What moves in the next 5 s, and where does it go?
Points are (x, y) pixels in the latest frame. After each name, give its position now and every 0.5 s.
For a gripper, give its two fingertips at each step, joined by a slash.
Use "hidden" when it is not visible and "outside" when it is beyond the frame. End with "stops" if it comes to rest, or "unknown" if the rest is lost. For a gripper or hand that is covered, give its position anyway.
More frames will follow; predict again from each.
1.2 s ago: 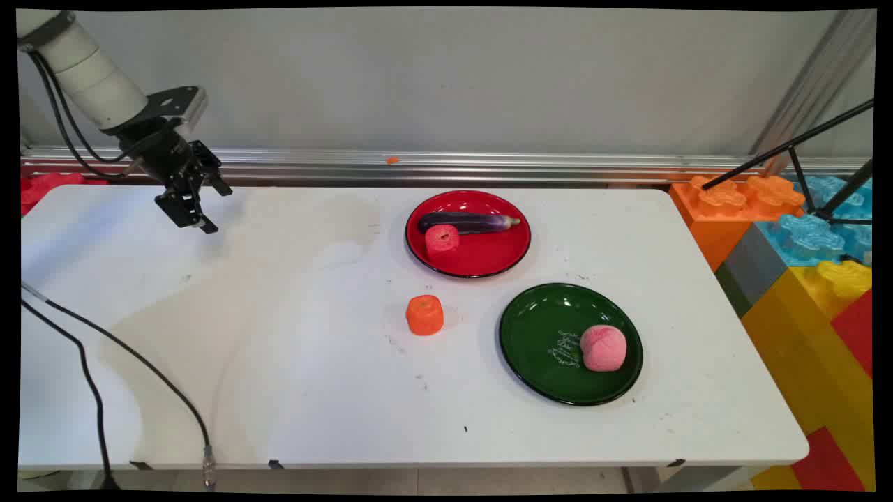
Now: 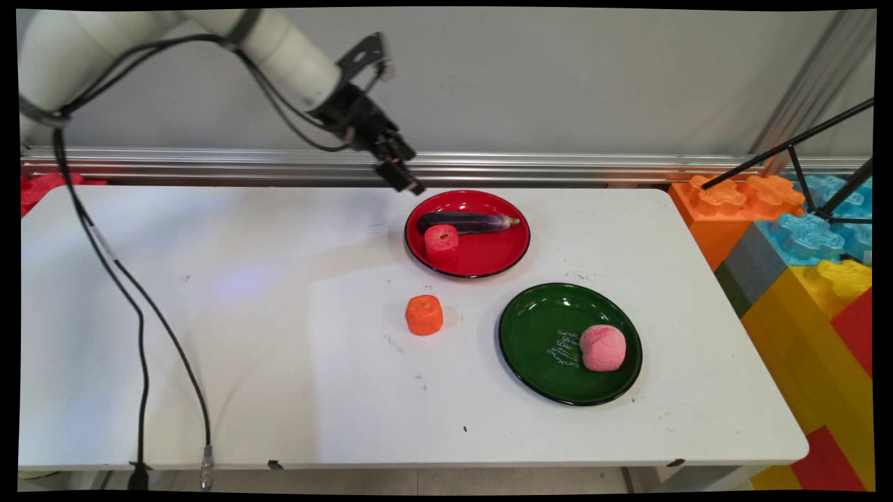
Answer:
purple eggplant: (467, 223) (467, 223) (467, 223) (467, 221) (467, 219) (472, 216) (481, 205) (470, 219) (432, 267) (402, 311) (393, 332)
black robot gripper: (420, 191)/(413, 156) (449, 206)/(441, 173) (474, 220)/(466, 190) (473, 224)/(467, 202) (472, 229)/(467, 213) (480, 225)/(474, 210) (491, 214)/(484, 196) (480, 228)/(474, 209) (441, 277)/(439, 257) (411, 322)/(413, 302) (403, 344)/(406, 323)

